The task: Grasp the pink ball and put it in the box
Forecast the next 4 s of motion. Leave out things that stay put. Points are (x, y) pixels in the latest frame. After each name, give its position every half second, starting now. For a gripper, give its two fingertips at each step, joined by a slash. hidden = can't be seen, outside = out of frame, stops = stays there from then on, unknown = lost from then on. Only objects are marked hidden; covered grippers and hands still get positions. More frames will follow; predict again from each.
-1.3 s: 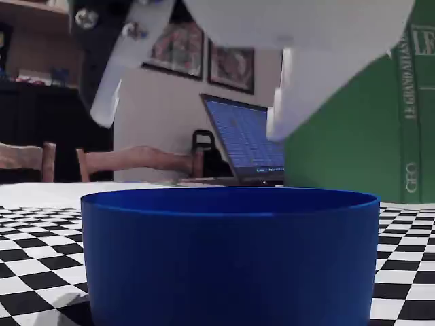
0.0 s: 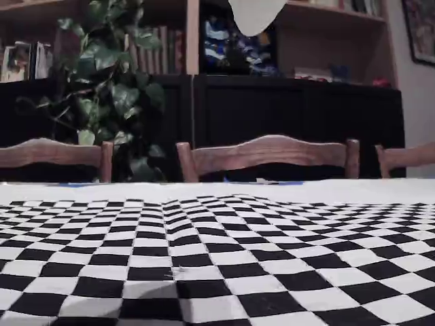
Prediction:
white robot gripper: (249, 27)/(251, 35) (250, 96)/(252, 103) (251, 164)/(253, 172) (251, 192)/(253, 200) stops

